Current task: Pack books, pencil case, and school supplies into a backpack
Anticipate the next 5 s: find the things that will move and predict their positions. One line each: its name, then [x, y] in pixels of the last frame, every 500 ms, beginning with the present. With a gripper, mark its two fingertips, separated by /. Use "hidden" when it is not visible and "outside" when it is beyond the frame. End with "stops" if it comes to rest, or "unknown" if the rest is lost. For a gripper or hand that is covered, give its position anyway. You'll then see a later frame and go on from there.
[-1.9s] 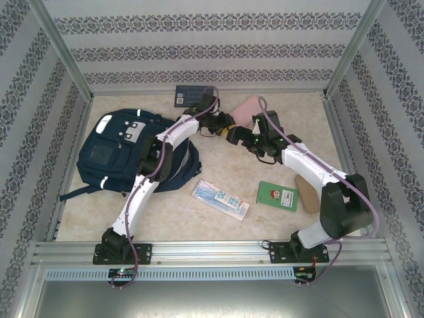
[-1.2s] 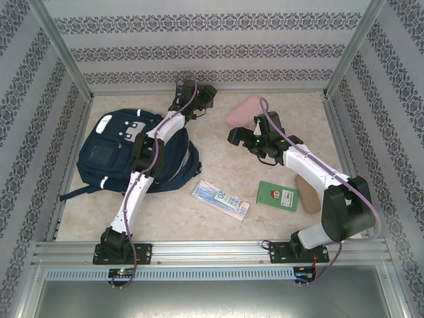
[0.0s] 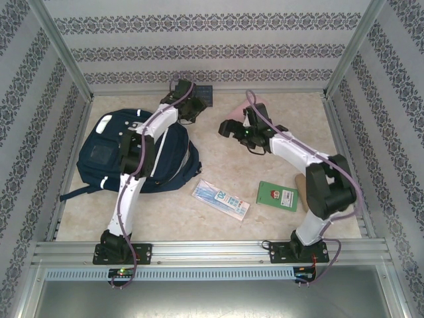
dark blue book: [193, 96] [193, 96] [193, 96] [193, 96] [200, 101] [208, 118] [214, 137] [221, 144] [227, 152] [228, 158] [228, 159]
pink pencil case: [245, 111] [246, 112] [246, 112] [246, 112] [247, 112] [249, 114] [252, 117] stops
robot's left gripper: [185, 111]/[192, 104] [160, 108]/[174, 98] [151, 121]/[168, 110] [151, 124]/[167, 113] [151, 128]/[167, 116] [150, 135]/[166, 124] [157, 136]/[173, 126] [190, 148]/[204, 142] [201, 157]/[212, 151] stops
robot's right gripper: [222, 130]/[240, 138] [208, 103]/[208, 103] [206, 96]/[206, 96] [212, 102]/[212, 102] [216, 109]/[216, 109] [222, 130]/[223, 130] [228, 162]/[229, 162] [237, 159]/[239, 160] [237, 144]/[244, 146] [239, 165]/[245, 166] [236, 158]/[244, 160]

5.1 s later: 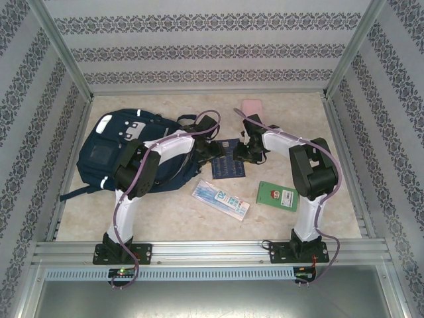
navy backpack: [138, 151] [138, 151] [138, 151] [138, 151] [138, 151] [138, 151] [138, 151] [138, 151] [138, 151] [142, 149] [150, 145]
dark blue book: [228, 159] [230, 157] [232, 155] [234, 153] [233, 138] [233, 126] [232, 130] [229, 135] [223, 139] [205, 140] [179, 141]
robot's left gripper: [199, 155]/[211, 151] [206, 152]/[215, 145] [222, 141]/[229, 135] [218, 151]/[219, 150] [216, 130]/[218, 129] [219, 121]/[220, 120] [190, 128]/[200, 124] [150, 139]/[164, 141] [158, 147]/[159, 148] [143, 129]/[144, 129] [138, 118]/[139, 118]
robot's right gripper: [237, 159]/[244, 161] [239, 158]/[246, 160] [241, 158]/[248, 160] [238, 158]/[247, 161] [239, 136]/[246, 147] [236, 120]/[236, 125] [237, 124]/[237, 126] [233, 130]/[233, 132] [228, 134]/[229, 135] [208, 133]/[209, 134] [182, 134]/[183, 136]

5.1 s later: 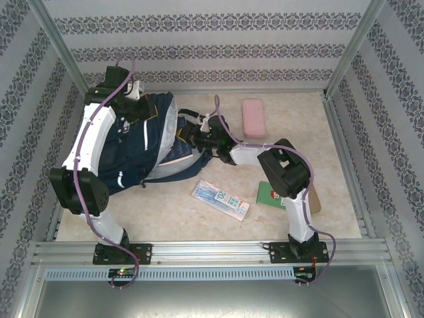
navy backpack: [151, 144] [155, 142] [159, 141] [160, 140] [160, 141] [158, 143] [153, 148] [150, 152] [148, 151] stops
green book: [277, 196] [277, 196] [277, 196] [277, 196] [277, 196] [277, 196] [277, 196] [277, 196] [263, 184] [254, 176] [248, 170]
robot's left gripper: [141, 115]/[142, 115] [149, 111]/[149, 111] [147, 110]/[147, 109] [147, 110]/[148, 110] [147, 111]/[148, 111] [147, 116]/[147, 116] [148, 127]/[150, 127] [152, 139]/[161, 136] [165, 141]/[176, 137] [192, 149]/[202, 146] [215, 154]/[226, 153]
robot's right gripper: [177, 134]/[178, 135] [152, 132]/[153, 134] [146, 136]/[154, 142] [157, 145]/[160, 146] [148, 141]/[154, 145] [175, 141]/[185, 145] [212, 160]/[225, 161] [254, 177]/[267, 181] [250, 175]/[261, 181] [236, 156]/[248, 163] [258, 175]/[269, 182]

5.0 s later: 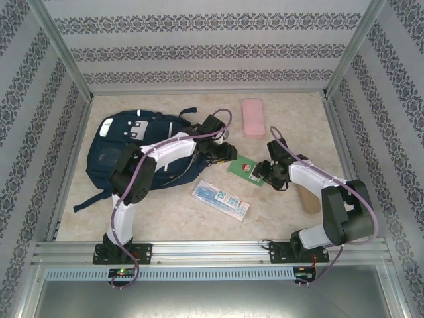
green book: [248, 170] [248, 170] [253, 172] [255, 170] [257, 168] [260, 166] [255, 170] [252, 171] [252, 171] [254, 169] [258, 167]
robot's left gripper: [215, 154]/[225, 153] [218, 161]/[228, 161] [226, 164]/[233, 162] [229, 160]/[235, 156] [233, 155]/[239, 151] [238, 150]/[244, 146] [226, 166]/[234, 166] [220, 161]/[230, 162] [222, 166]/[232, 166] [231, 165]/[239, 161] [235, 161]/[241, 157]
robot's right gripper: [258, 175]/[269, 182] [257, 177]/[268, 184] [257, 177]/[268, 184] [258, 177]/[268, 184] [258, 177]/[268, 184] [258, 177]/[268, 184] [259, 176]/[270, 182] [261, 167]/[272, 173] [260, 168]/[269, 172] [263, 167]/[273, 172] [266, 167]/[275, 172]

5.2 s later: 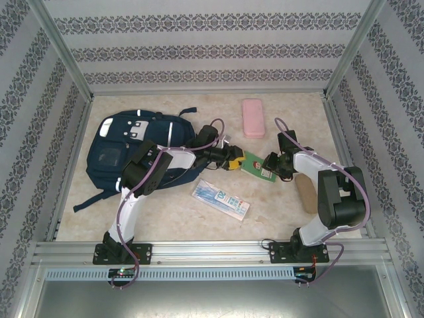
navy backpack: [146, 150] [146, 150] [146, 150] [146, 150] [146, 150] [146, 150] [146, 150] [147, 150] [154, 148] [157, 144] [157, 144]
green book: [259, 166] [253, 166] [251, 160] [252, 142] [247, 142] [248, 147] [244, 149] [234, 146] [212, 138] hidden hidden
robot's left gripper: [237, 156]/[242, 150] [240, 155]/[245, 151] [239, 153]/[241, 151] [240, 133]/[242, 131] [227, 140]/[233, 136] [175, 129]/[185, 131] [163, 138]/[172, 142] [167, 136]/[167, 136] [154, 122]/[155, 122] [148, 116]/[149, 115] [150, 116]/[151, 116]
robot's right gripper: [266, 167]/[275, 172] [259, 164]/[268, 170] [256, 159]/[268, 168] [255, 140]/[259, 151] [257, 140]/[257, 143] [256, 144]/[257, 146] [253, 146]/[253, 149] [244, 144]/[244, 146] [213, 131]/[213, 133] [180, 133]/[181, 135] [156, 132]/[162, 139]

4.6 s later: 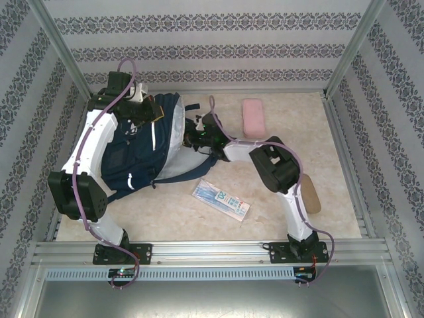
navy backpack: [157, 144] [157, 144] [157, 144] [157, 144] [157, 144] [156, 146] [154, 148] [152, 150] [149, 150] [147, 151] [145, 151]
clear pack of blue pens: [221, 199] [221, 199] [221, 199] [221, 199] [221, 199] [224, 195] [229, 188] [233, 183] [235, 180] [238, 177] [237, 175]
robot's left gripper: [149, 115]/[149, 115] [150, 117]/[151, 117] [151, 117]/[152, 116] [152, 117]/[152, 116] [152, 118]/[152, 118] [153, 123]/[154, 122] [155, 125]/[155, 125] [157, 134]/[157, 134] [171, 143]/[179, 142] [214, 159]/[222, 160] [216, 166]/[222, 167]
robot's right gripper: [174, 133]/[175, 135] [158, 133]/[165, 141] [168, 133]/[174, 138] [158, 136]/[160, 137] [182, 136]/[190, 140] [216, 173]/[222, 173] [214, 196]/[217, 196] [231, 176]/[234, 177] [239, 173]/[247, 176] [250, 181]/[260, 187] [248, 173]/[257, 180]

